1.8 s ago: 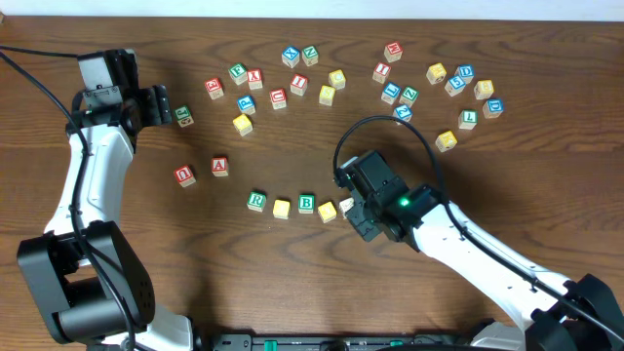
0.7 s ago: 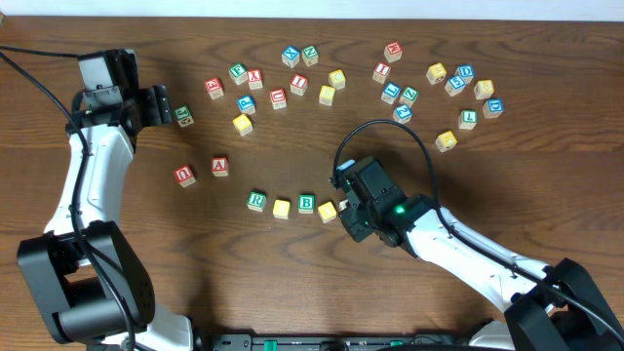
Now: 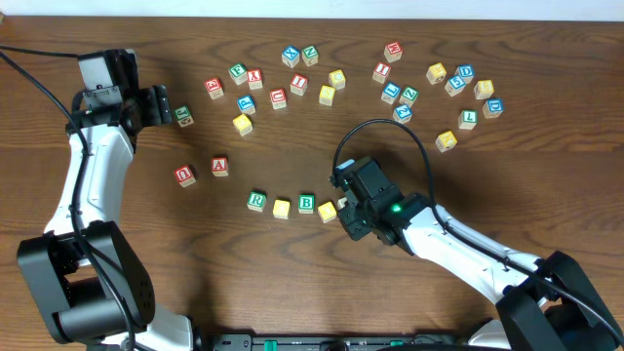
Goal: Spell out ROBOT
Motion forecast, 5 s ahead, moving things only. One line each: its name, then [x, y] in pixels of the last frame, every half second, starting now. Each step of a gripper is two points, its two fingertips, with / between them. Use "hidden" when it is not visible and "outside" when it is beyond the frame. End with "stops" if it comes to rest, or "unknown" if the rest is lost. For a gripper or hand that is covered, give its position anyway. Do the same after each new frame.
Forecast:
robot's right gripper: [351, 210]/[351, 210] [357, 221]/[357, 221] [347, 202]/[347, 202] [345, 202]/[345, 202] [347, 206]/[347, 206] [348, 207]/[348, 207] [354, 216]/[354, 216] [350, 201]/[350, 201] [348, 199]/[348, 199] [346, 196]/[346, 196] [344, 193]/[344, 193]

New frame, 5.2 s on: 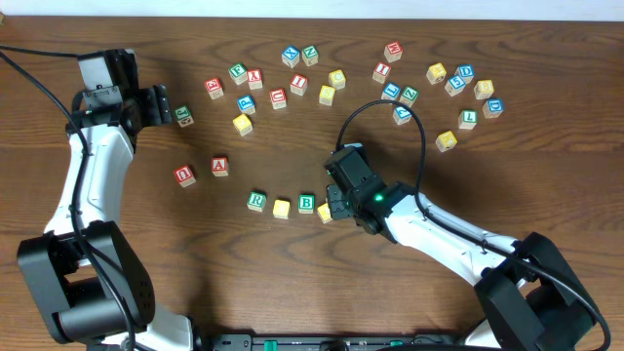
robot's right gripper: [343, 193]/[343, 193] [341, 194]/[341, 194] [342, 195]/[342, 195] [344, 195]/[344, 195] [345, 195]/[345, 195] [361, 204]/[361, 204] [367, 192]/[367, 192] [355, 175]/[355, 175] [359, 193]/[359, 193] [362, 208]/[362, 208] [353, 213]/[353, 213]

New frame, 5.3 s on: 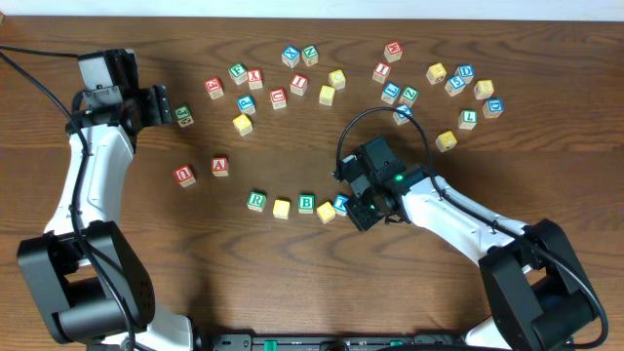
blue T letter block: [341, 205] [341, 205] [339, 205] [337, 206] [337, 207] [337, 208] [338, 209] [343, 213] [347, 216] stops
robot's left gripper: [111, 105]/[157, 100] [111, 105]/[157, 100] [111, 105]/[157, 100] [111, 105]/[157, 100] [112, 107]/[158, 103] [115, 116]/[160, 108] [115, 118]/[160, 109] [116, 118]/[160, 109] [111, 115]/[157, 106] stops
robot's right gripper: [354, 212]/[354, 212] [360, 207]/[360, 207] [354, 206]/[354, 206] [351, 208]/[351, 208] [346, 181]/[346, 181] [319, 189]/[319, 189] [329, 197]/[329, 197] [334, 204]/[334, 204] [342, 207]/[342, 207] [354, 208]/[354, 208] [364, 226]/[364, 226]

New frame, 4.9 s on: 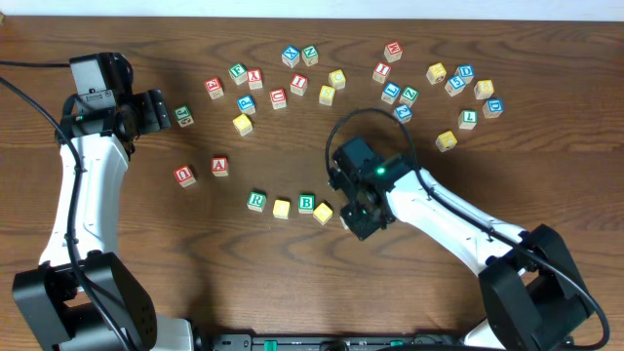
blue T letter block: [350, 218] [346, 214] [343, 210] [340, 206] [339, 205] [339, 205] hidden hidden hidden hidden hidden
robot's right gripper: [362, 221]/[362, 221] [358, 228]/[358, 228] [360, 235]/[360, 235] [353, 212]/[353, 212] [350, 201]/[350, 201] [357, 211]/[357, 211] [339, 224]/[339, 224] [323, 239]/[323, 239] [310, 232]/[310, 232] [313, 216]/[313, 216] [310, 210]/[310, 210]

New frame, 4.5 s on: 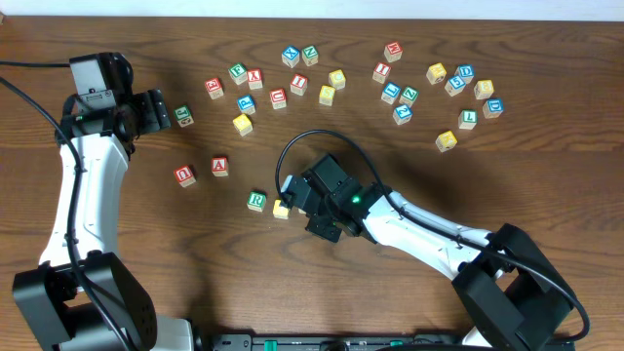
robot's left gripper: [109, 117]/[155, 107] [115, 118]/[161, 107] [128, 115]/[174, 107] stops
robot's right gripper: [313, 216]/[313, 216] [310, 210]/[310, 210] [315, 207]/[315, 207] [336, 232]/[336, 232] [328, 225]/[328, 225] [324, 223]/[324, 223] [322, 218]/[322, 218] [327, 212]/[327, 212] [327, 195]/[327, 195] [364, 200]/[364, 200] [364, 221]/[364, 221]

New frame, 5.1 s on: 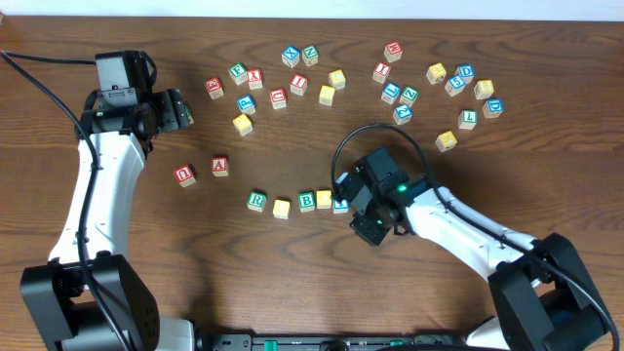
blue T letter block: [340, 203] [340, 203] [339, 199] [339, 198] [338, 197] [336, 195] stops
robot's right gripper: [361, 224]/[361, 224] [347, 218]/[347, 218] [342, 211]/[342, 211] [341, 209]/[341, 209] [346, 199]/[346, 199] [357, 192]/[357, 192] [351, 191]/[351, 191] [349, 203]/[349, 203] [344, 193]/[344, 193] [343, 191]/[343, 191] [341, 196]/[341, 196]

